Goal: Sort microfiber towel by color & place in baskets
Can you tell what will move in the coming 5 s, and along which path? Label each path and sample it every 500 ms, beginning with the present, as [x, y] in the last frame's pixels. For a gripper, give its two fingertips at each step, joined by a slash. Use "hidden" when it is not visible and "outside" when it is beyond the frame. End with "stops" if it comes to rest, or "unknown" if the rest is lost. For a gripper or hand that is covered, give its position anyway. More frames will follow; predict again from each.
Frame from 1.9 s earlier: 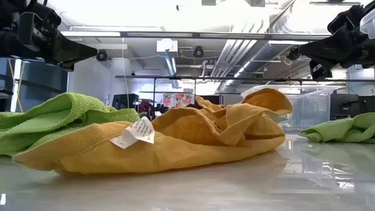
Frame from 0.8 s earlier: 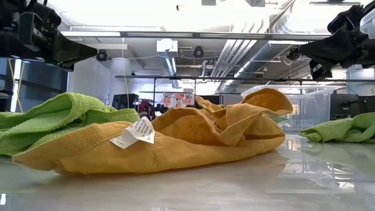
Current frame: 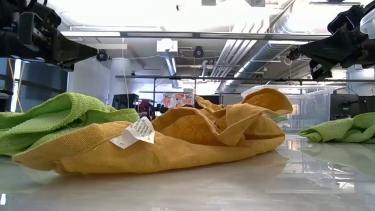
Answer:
lime green towel: [347, 129] [347, 129] [347, 129] [347, 129] [347, 129] [347, 129] [347, 129] [345, 130] [331, 119] [298, 49] hidden
robot's left gripper: [98, 53]/[98, 53] [98, 34]/[98, 34] [98, 33]/[98, 33] [98, 36]/[98, 36] [98, 36]/[98, 36] [98, 36]/[98, 36] [98, 36]/[98, 36] [98, 36]/[98, 36] [98, 36]/[98, 36] [97, 29]/[97, 29] [97, 29]/[97, 29]
robot's right gripper: [298, 49]/[298, 49] [298, 49]/[298, 49] [296, 44]/[296, 44] [292, 18]/[292, 18] [314, 50]/[314, 50] [346, 91]/[354, 91] [336, 124]/[345, 122] [339, 144]/[343, 143] [303, 117]/[303, 117] outside outside

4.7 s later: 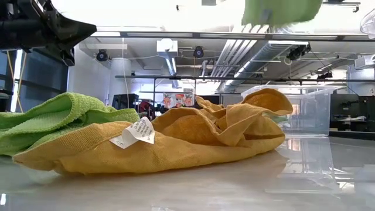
yellow towel: [167, 138] [167, 138] [167, 138] [167, 138] [167, 138] [167, 138] [167, 138] [135, 144] [208, 108] [257, 55] [274, 62]
folded lime green towel: [62, 125] [62, 125] [62, 125] [62, 125] [62, 125] [62, 125] [62, 125] [54, 124] [67, 129] [71, 130] [71, 130]
robot's left gripper: [97, 29]/[97, 29] [97, 29]/[97, 29] [97, 30]/[97, 30] [97, 30]/[97, 30] [97, 30]/[97, 30] [97, 30]/[97, 30] [97, 30]/[97, 30] [98, 34]/[98, 34] [98, 37]/[98, 37] [100, 42]/[100, 42] [95, 49]/[95, 49]
robot's right gripper: outside outside outside outside outside [230, 35]/[239, 44] [223, 104]/[240, 113] [225, 154]/[233, 155] [234, 67]/[237, 68] [269, 25]/[270, 25] [285, 27]/[286, 27]

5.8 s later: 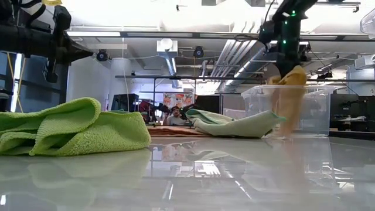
yellow towel: [288, 97] [289, 103] [291, 110] [292, 115] stops
pale mint towel: [237, 125] [237, 125] [237, 125] [237, 125] [238, 125] [238, 126] [244, 125] [284, 96] [324, 67] hidden hidden
robot's left gripper: [92, 52]/[92, 52] [92, 52]/[92, 52] [92, 52]/[92, 52] [93, 52]/[93, 52] [94, 55]/[94, 55] [95, 54]/[95, 54] [87, 30]/[87, 30] stops
robot's right gripper: [285, 86]/[289, 87] [261, 64]/[267, 68] [221, 40]/[224, 47] [209, 81]/[216, 87] [234, 122]/[239, 121] [237, 139]/[239, 139] [234, 120]/[235, 120] [252, 37]/[252, 37] outside outside outside

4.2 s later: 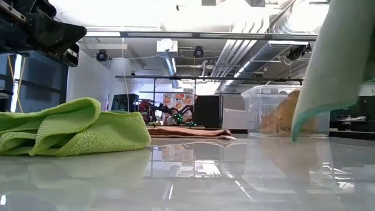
robot's right gripper: outside outside outside outside outside outside outside outside [172, 50]/[184, 62] [173, 121]/[184, 123] [176, 143]/[179, 143]

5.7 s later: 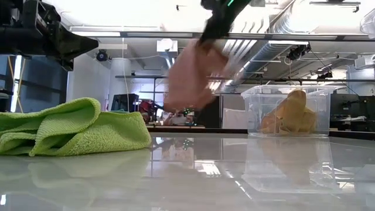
salmon orange towel: [193, 77] [229, 85] [265, 92] [281, 98] [285, 103] [288, 108] [286, 110] stops
robot's left gripper: [99, 44]/[99, 44] [99, 38]/[99, 38] [99, 37]/[99, 37] [99, 37]/[99, 37] [99, 37]/[99, 37] [98, 42]/[98, 42] [98, 42]/[98, 42] [97, 42]/[97, 42] [98, 37]/[98, 37] [100, 51]/[100, 51] [106, 51]/[106, 51]
robot's right gripper: [201, 47]/[201, 47] [270, 18]/[271, 17] [272, 59]/[272, 58] [280, 98]/[281, 98] [286, 84]/[289, 83] [300, 98]/[300, 97] [295, 108]/[295, 108] [265, 77]/[270, 80] [226, 49]/[230, 53] [198, 52]/[202, 58] [203, 38]/[209, 45]

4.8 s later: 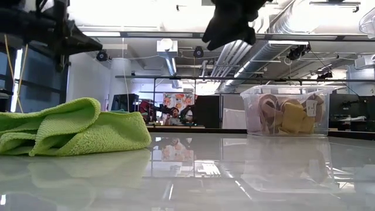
pale green towel with tag: [112, 124] [112, 124] [112, 124] hidden hidden [137, 94] [156, 35] [139, 6] [161, 10] [173, 12] [163, 13]
robot's left gripper: [103, 48]/[103, 48] [110, 65]/[111, 64] [93, 106]/[103, 104] [97, 120]/[109, 120] [104, 133]/[106, 133] [126, 68]/[126, 68] outside outside outside outside outside
robot's right gripper: [203, 39]/[208, 46] [202, 42]/[208, 49] [203, 52]/[209, 57] [222, 64]/[228, 68] [215, 59]/[222, 63] [181, 23]/[187, 30] outside outside outside outside outside

